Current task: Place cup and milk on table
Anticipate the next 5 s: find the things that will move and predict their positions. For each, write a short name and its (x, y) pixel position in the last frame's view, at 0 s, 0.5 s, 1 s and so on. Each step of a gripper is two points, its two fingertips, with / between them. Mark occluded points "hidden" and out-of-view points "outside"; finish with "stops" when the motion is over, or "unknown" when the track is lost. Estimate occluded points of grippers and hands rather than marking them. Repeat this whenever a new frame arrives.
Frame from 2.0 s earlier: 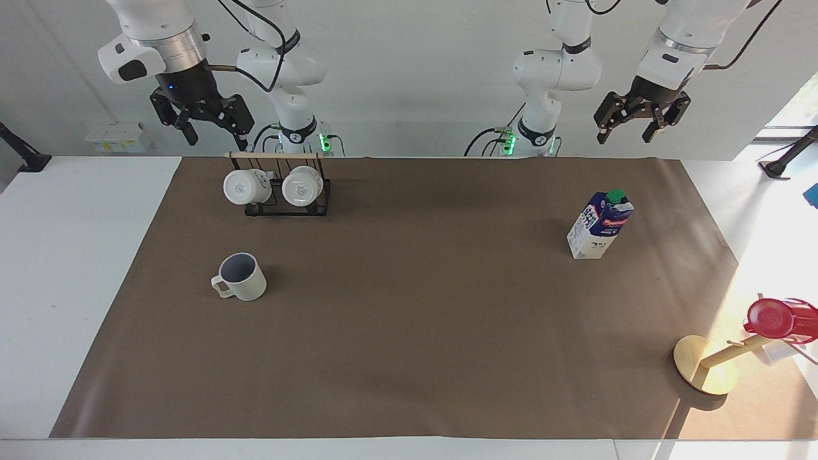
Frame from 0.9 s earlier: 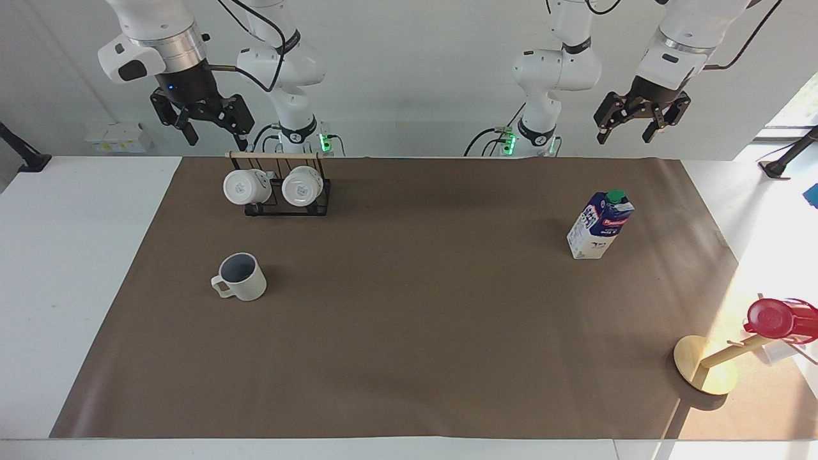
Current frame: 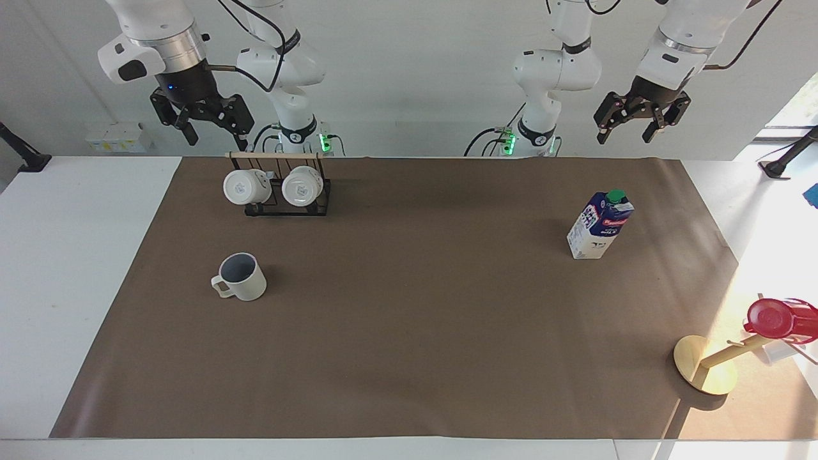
robot's right gripper: (195, 142)/(242, 148) (195, 142)/(242, 148) (195, 142)/(242, 148) (196, 142)/(242, 148) (192, 148)/(239, 153) (194, 172)/(239, 178) (212, 224)/(254, 229) (230, 261)/(269, 266) (238, 272)/(274, 275) (243, 273)/(273, 275) (256, 276)/(262, 276)

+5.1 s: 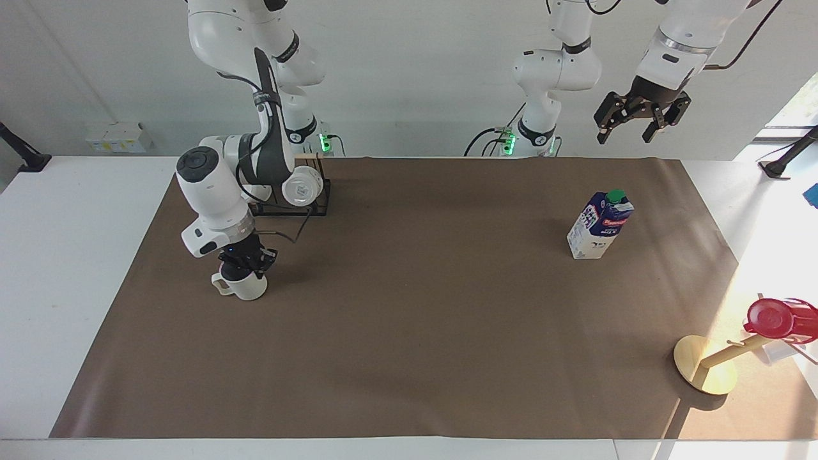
white mug: (240, 277) (245, 277) (286, 269) (393, 252) (436, 249) (446, 246) stops
robot's left gripper: (604, 141)/(645, 139) (604, 141)/(646, 139) (607, 141)/(648, 139) (611, 142)/(652, 139) (609, 142)/(649, 139) (607, 142)/(648, 139) (605, 143)/(645, 140) (610, 160)/(649, 159) (596, 178)/(634, 179) (590, 187)/(627, 189) (589, 198)/(625, 200)
robot's right gripper: (257, 276)/(260, 276) (269, 272)/(270, 272) (344, 256)/(346, 256) (415, 251)/(416, 251) (453, 257)/(454, 258) (466, 249)/(468, 249) (461, 247)/(473, 253) (445, 243)/(477, 259) (375, 219)/(412, 235) (277, 199)/(318, 212) (194, 188)/(239, 196)

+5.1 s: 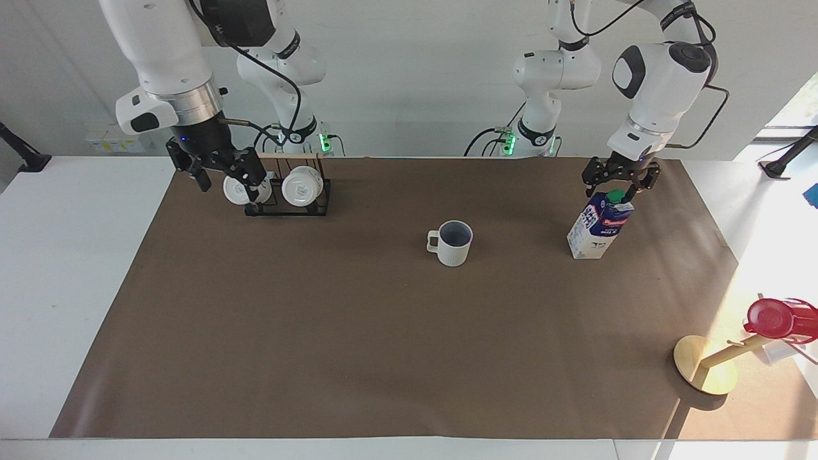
blue and white milk carton: (599, 225) (599, 225) (600, 226) (594, 225) (559, 225) (518, 229) (506, 233) stops
robot's left gripper: (588, 198)/(624, 201) (591, 202)/(619, 205) (598, 204)/(617, 206) (600, 200)/(620, 201) (554, 202)/(574, 202) (513, 209)/(532, 209) (502, 215)/(520, 214) (492, 213)/(519, 212) (500, 201)/(536, 198) (557, 177)/(598, 176) (606, 156)/(648, 155)
robot's right gripper: (190, 187)/(235, 196) (188, 181)/(233, 189) (188, 180)/(234, 188) (188, 180)/(235, 187) (188, 180)/(235, 188) (189, 176)/(236, 183) (192, 162)/(238, 169) stops

